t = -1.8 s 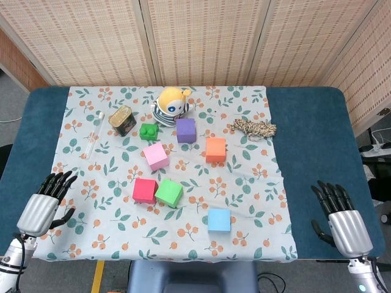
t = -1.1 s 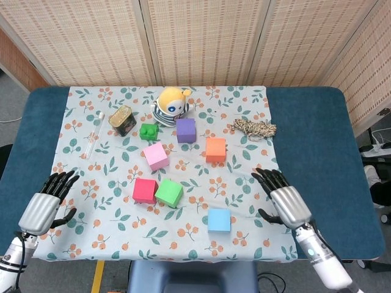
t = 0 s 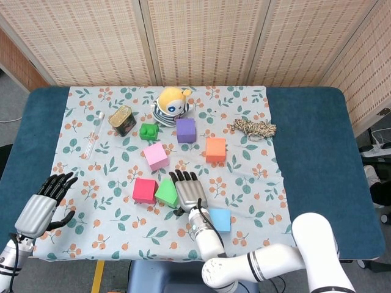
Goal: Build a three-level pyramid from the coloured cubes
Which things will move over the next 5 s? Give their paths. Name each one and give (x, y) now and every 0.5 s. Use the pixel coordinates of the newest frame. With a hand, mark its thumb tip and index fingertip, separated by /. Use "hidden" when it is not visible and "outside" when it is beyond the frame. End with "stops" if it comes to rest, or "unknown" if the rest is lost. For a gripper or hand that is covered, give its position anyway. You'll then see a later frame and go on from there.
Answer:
right robot hand: (174, 212)/(169, 173) (173, 209)/(172, 174) (170, 207)/(170, 177) (170, 206)/(169, 177) (170, 208)/(167, 180) (169, 206)/(165, 179) (169, 204)/(164, 176) (170, 204)/(164, 174) (181, 197)/(173, 165) (194, 195)/(184, 174) (195, 198)/(185, 183)

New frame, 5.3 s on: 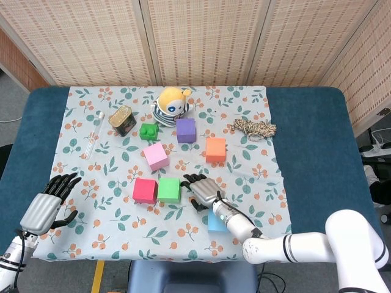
light blue cube: (219, 220) (219, 220) (219, 220) (219, 220) (219, 220) (218, 219) (216, 213) (211, 195) (195, 191) (189, 192) (187, 192)
right robot hand: (192, 200)/(181, 184) (187, 203)/(176, 187) (197, 208)/(183, 186) (216, 220)/(197, 187) (229, 238)/(213, 201) (224, 234)/(213, 204) (220, 225)/(214, 199) (214, 208)/(208, 181) (199, 203)/(193, 177) (192, 204)/(188, 179) (191, 203)/(185, 177)

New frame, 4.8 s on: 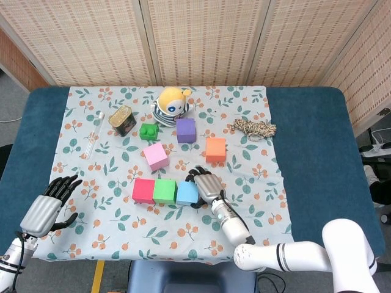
left robot hand: (77, 213)/(82, 180) (77, 213)/(83, 180) (78, 214)/(83, 181) (78, 214)/(84, 181) (80, 214)/(86, 181) (80, 214)/(86, 181) (79, 214)/(85, 181) (79, 214)/(84, 181) (83, 206)/(87, 173) (112, 192)/(117, 159) (148, 181)/(153, 148)
right robot hand: (191, 205)/(186, 179) (191, 199)/(184, 173) (191, 199)/(184, 170) (195, 204)/(186, 170) (219, 198)/(210, 175) (212, 207)/(201, 187) (208, 210)/(197, 190) (206, 212)/(195, 192) (225, 209)/(212, 185) (284, 214)/(278, 182) (322, 220)/(322, 185)

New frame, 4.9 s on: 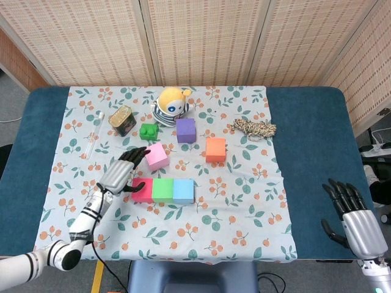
pink cube: (156, 156) (156, 156) (156, 157) (155, 155) (155, 154) (155, 161) (145, 180) (151, 184) stops
left robot hand: (144, 183)/(150, 151) (163, 170)/(166, 139) (159, 170)/(164, 140) (157, 166)/(162, 135) (156, 163)/(162, 132) (154, 172)/(163, 140) (143, 193)/(154, 160) (149, 196)/(162, 165) (150, 195)/(166, 166) stops
right robot hand: (323, 220)/(323, 184) (319, 220)/(318, 186) (319, 221)/(318, 186) (318, 222)/(316, 187) (317, 222)/(314, 188) (315, 225)/(312, 190) (311, 230)/(306, 196) stops

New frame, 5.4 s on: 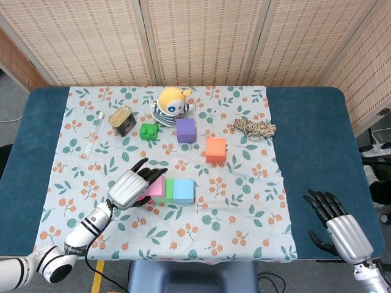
orange cube: (215, 150) (215, 150) (215, 150) (215, 150) (215, 150) (215, 150) (215, 150) (215, 150) (214, 149) (208, 149) (194, 162)
left robot hand: (150, 197)/(167, 169) (148, 196)/(166, 170) (148, 196)/(166, 170) (146, 196)/(164, 168) (125, 192)/(139, 162) (74, 202)/(75, 169) (60, 201)/(57, 167) stops
right robot hand: (309, 230)/(304, 196) (310, 230)/(304, 196) (310, 230)/(304, 196) (310, 230)/(305, 195) (312, 228)/(308, 193) (302, 199)/(295, 166) (259, 169)/(251, 139) (232, 163)/(227, 134) (218, 160)/(215, 134) (213, 159)/(209, 135) (201, 172)/(194, 146)

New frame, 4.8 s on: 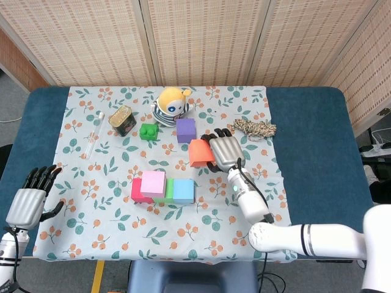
orange cube: (201, 153) (184, 175) (178, 182) stops
right robot hand: (208, 164)/(202, 137) (191, 185)/(183, 158) (184, 193)/(176, 166) (180, 195)/(173, 168) (180, 196)/(173, 169) (181, 196)/(174, 170) (182, 196)/(175, 167) (182, 197)/(173, 165) (184, 197)/(175, 164) (192, 185)/(184, 150) (208, 157)/(202, 121)

